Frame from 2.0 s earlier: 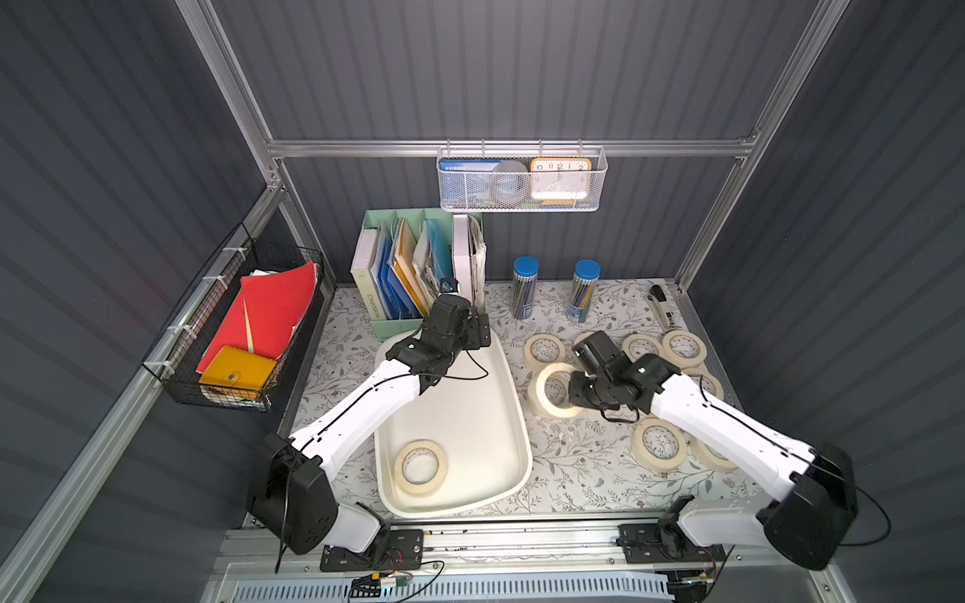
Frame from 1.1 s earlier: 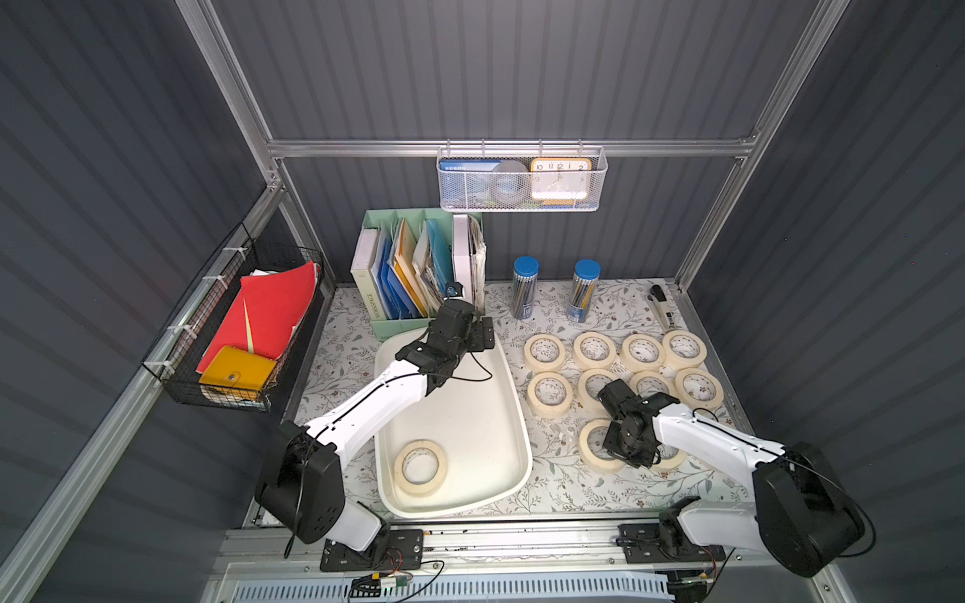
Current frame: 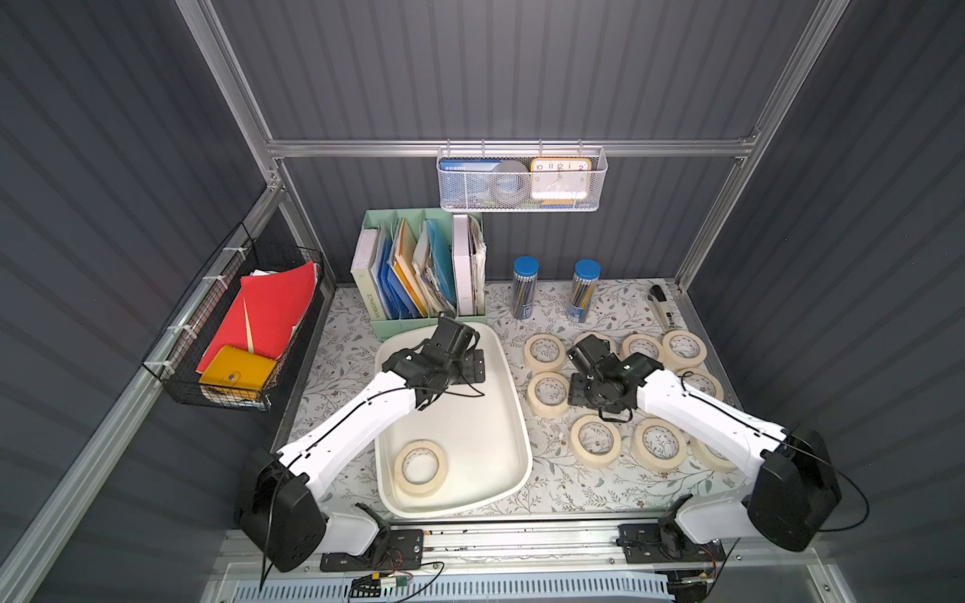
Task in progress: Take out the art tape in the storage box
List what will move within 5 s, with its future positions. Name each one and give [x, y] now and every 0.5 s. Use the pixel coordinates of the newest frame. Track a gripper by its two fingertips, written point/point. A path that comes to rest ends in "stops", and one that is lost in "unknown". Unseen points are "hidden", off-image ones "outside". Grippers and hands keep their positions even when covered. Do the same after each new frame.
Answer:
cream masking tape roll: [421, 467] [421, 467] [421, 469] [429, 464] [464, 397] [492, 346] [505, 336] [503, 333] [502, 330] [520, 340] [563, 396]
robot's left gripper: [441, 366]/[478, 364] [443, 440]/[475, 436] [426, 473]/[457, 465] [445, 460]/[452, 458] [479, 378]/[486, 375] [502, 340]/[506, 339] [508, 336]/[511, 336] [507, 335]/[510, 335] [506, 330]/[509, 330] [487, 320]/[511, 326] [449, 322]/[484, 325]
robot's right gripper: [574, 393]/[600, 397] [567, 370]/[592, 371] [569, 370]/[594, 371] [567, 372]/[591, 374] [548, 377]/[570, 380] [531, 359]/[543, 368] [513, 332]/[515, 347] [497, 333]/[499, 347] [497, 339]/[497, 342] [521, 346]/[523, 349] [581, 396]/[588, 396]

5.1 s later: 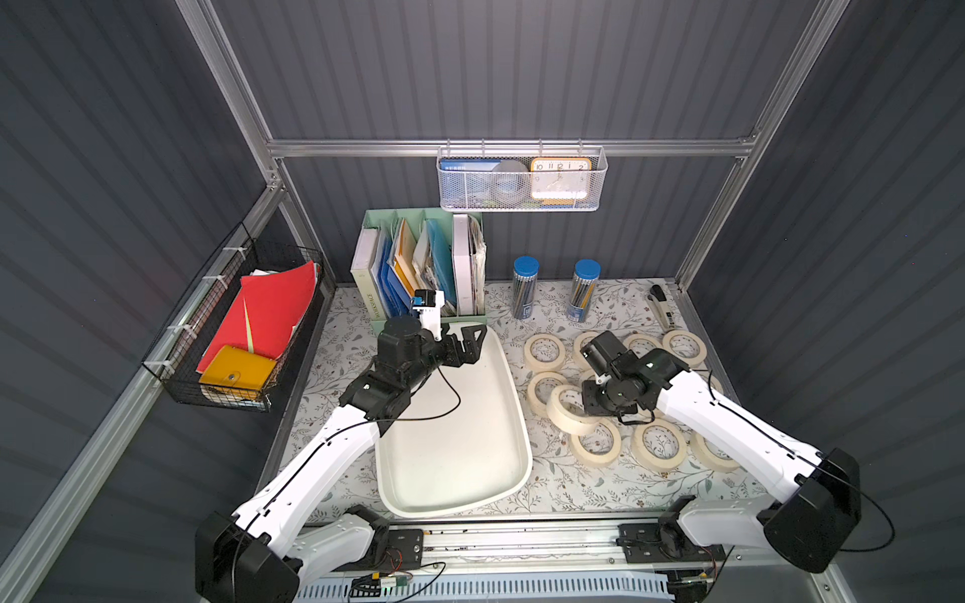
cream masking tape roll: [596, 440] [596, 440] [597, 441] [605, 441] [617, 440] stops
cream masking tape roll: [573, 410] [558, 432] [551, 439] [554, 441] [564, 441] stops
robot's left gripper: [448, 326]/[483, 328] [446, 332]/[481, 335] [445, 332]/[480, 334] [446, 332]/[481, 335] [445, 337]/[480, 338] [419, 350]/[457, 350] [383, 346]/[421, 341] [371, 354]/[406, 349] [366, 349]/[401, 345] stops
robot's right gripper: [590, 407]/[598, 406] [577, 424]/[584, 422] [559, 432]/[565, 430] [576, 434]/[583, 433] [559, 428]/[596, 424] [611, 360]/[651, 368] [637, 370]/[674, 380] [629, 358]/[664, 366] [623, 358]/[658, 363] stops

